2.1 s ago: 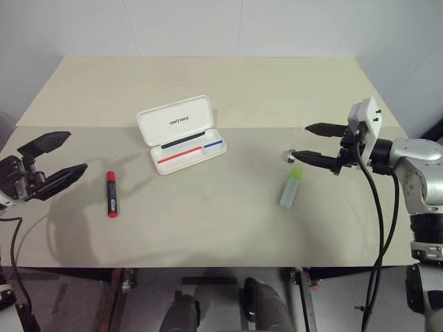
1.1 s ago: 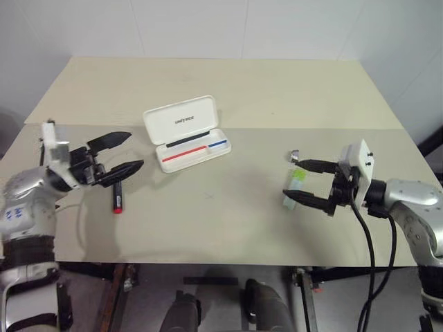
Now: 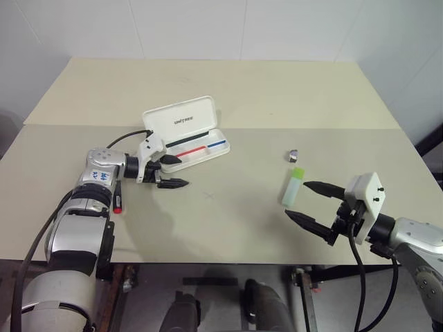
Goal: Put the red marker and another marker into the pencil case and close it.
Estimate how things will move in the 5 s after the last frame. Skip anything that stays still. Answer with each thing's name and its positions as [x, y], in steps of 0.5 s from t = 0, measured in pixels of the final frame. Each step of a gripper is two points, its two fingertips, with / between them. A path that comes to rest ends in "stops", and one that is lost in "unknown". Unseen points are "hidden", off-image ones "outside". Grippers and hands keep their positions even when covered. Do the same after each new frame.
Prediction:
white pencil case: [187, 134] [187, 134] [187, 135] [192, 136] [211, 146] [221, 175] [217, 175] [220, 183] stops
black marker with red cap: [118, 191] [118, 191] [118, 191] [118, 191] [118, 191] [121, 190] [120, 190] [121, 191] [126, 189] [131, 188] [130, 189]
left gripper: [182, 161]/[189, 183] [182, 162]/[188, 178] [182, 164]/[186, 173] [184, 166]/[186, 170] [191, 177]/[193, 182] [199, 205]/[199, 209] [198, 207]/[198, 211] [198, 211]/[197, 222] [204, 202]/[198, 238] [197, 189]/[199, 226] [151, 149]/[180, 169]
right gripper: [303, 183]/[284, 211] [304, 179]/[286, 207] [306, 175]/[287, 203] [308, 171]/[288, 199] [310, 165]/[290, 193] [312, 171]/[292, 198] [307, 188]/[290, 220] [299, 195]/[284, 231] [301, 190]/[286, 224] [298, 181]/[283, 215] [287, 174]/[276, 210]

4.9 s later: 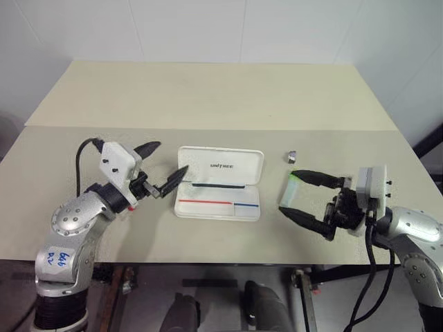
black marker with red cap: [129, 189] [131, 188] [129, 188] [126, 187] [113, 130] [196, 150] [221, 183] [229, 188] [227, 192] [225, 193] [223, 193]
left gripper: [161, 143]/[188, 167] [115, 173]/[147, 176] [117, 183]/[137, 183] [123, 184]/[132, 184] [109, 125]/[121, 129] [197, 146]/[200, 156] [223, 176]/[222, 187] [231, 183]/[231, 191] [238, 184]/[238, 205] [247, 183]/[245, 219] [219, 168]/[223, 210]
right gripper: [291, 172]/[278, 207] [270, 180]/[267, 221] [268, 181]/[265, 220] [267, 181]/[263, 219] [269, 178]/[264, 217] [281, 187]/[270, 223] [287, 190]/[272, 223] [289, 189]/[271, 223] [289, 189]/[272, 222] [289, 188]/[272, 221] [301, 172]/[276, 193]

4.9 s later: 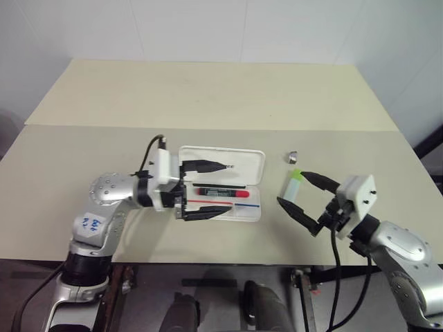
highlighter with green cap: [293, 188] [293, 188] [291, 188] [292, 190] [294, 190] [301, 174] [300, 133] [257, 163] [221, 190] [198, 208] [196, 208]
left gripper: [227, 167]/[232, 208] [187, 174]/[187, 219] [176, 171]/[172, 216] [170, 172]/[164, 216] [163, 176]/[157, 221] [163, 175]/[158, 221] [159, 175]/[156, 220] [146, 187]/[145, 232] [133, 188]/[135, 232] [126, 189]/[129, 234] [127, 193]/[130, 238]
right gripper: [300, 173]/[277, 197] [303, 166]/[275, 178] [314, 181]/[284, 185] [310, 183]/[281, 185] [300, 185]/[284, 187] [306, 169]/[292, 174] [303, 130]/[291, 136] [258, 155]/[249, 168] [221, 184]/[216, 197] [197, 203]/[196, 214] [194, 202]/[193, 214]

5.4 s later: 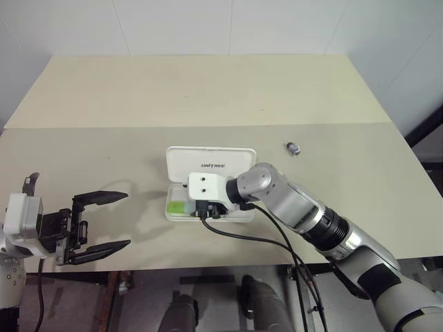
white pencil case: [211, 184] [211, 184] [211, 183] [212, 183] [212, 183] [207, 184] [201, 185] [202, 185] [205, 184] [208, 183] [208, 183]
black marker with red cap: [215, 193] [215, 193] [216, 192] [216, 192] [216, 192] [212, 193] [206, 194] [208, 194] [210, 193] stops
highlighter with green cap: [195, 207] [195, 211] [196, 210] [196, 210] [196, 210] [192, 212] [187, 213] [188, 213] [190, 212] stops
small gray eraser: [293, 149] [293, 149] [293, 149] [293, 149] [294, 149] [288, 148] [278, 142] [271, 127] [260, 130] [244, 171] [236, 203]
left gripper: [128, 195]/[131, 241] [128, 191]/[131, 237] [144, 176]/[146, 223] [138, 147]/[143, 193] [143, 145]/[147, 186] [150, 145]/[152, 183] [154, 148]/[156, 185] [159, 153]/[161, 191] [161, 163]/[162, 203] [154, 181]/[153, 223] [144, 193]/[143, 234]
right gripper: [192, 202]/[190, 214] [195, 187]/[197, 225] [242, 180]/[241, 215] [285, 135]/[272, 164] [300, 138]/[281, 156] [296, 142]/[278, 152] [282, 139]/[272, 145] [275, 124]/[266, 130] [264, 128]/[255, 136] [247, 167]/[241, 178] [237, 198]/[234, 208]

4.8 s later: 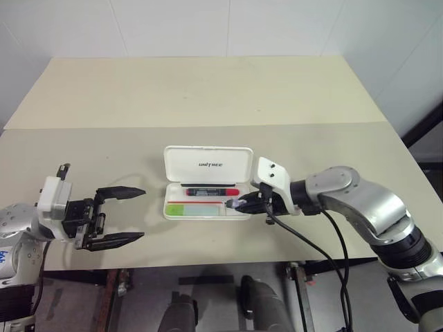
white pencil case: [208, 183] [208, 183] [208, 183] [208, 183] [209, 183] [210, 183] [211, 183] [212, 184] [213, 190] [214, 198] [213, 202]
left gripper: [146, 192]/[145, 234] [140, 193]/[140, 235] [140, 192]/[140, 234] [139, 182]/[144, 222] [138, 161]/[148, 195] [148, 155]/[154, 176] [157, 150]/[159, 158] [176, 149]/[176, 152] [195, 158]/[196, 161] [202, 176]/[203, 179] [206, 188]/[205, 191]
right gripper: [238, 199]/[235, 209] [235, 197]/[232, 206] [235, 190]/[232, 219] [243, 180]/[238, 212] [266, 160]/[253, 193] [271, 165]/[257, 198] [277, 170]/[262, 203] [285, 174]/[269, 208] [290, 173]/[272, 206] [289, 173]/[272, 206] [288, 177]/[270, 211]

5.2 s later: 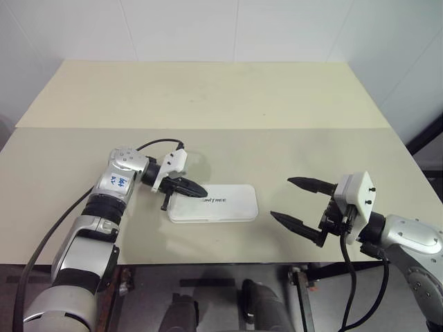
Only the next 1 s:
left gripper: [207, 193]/[206, 196] [209, 184]/[208, 186] [210, 169]/[210, 172]

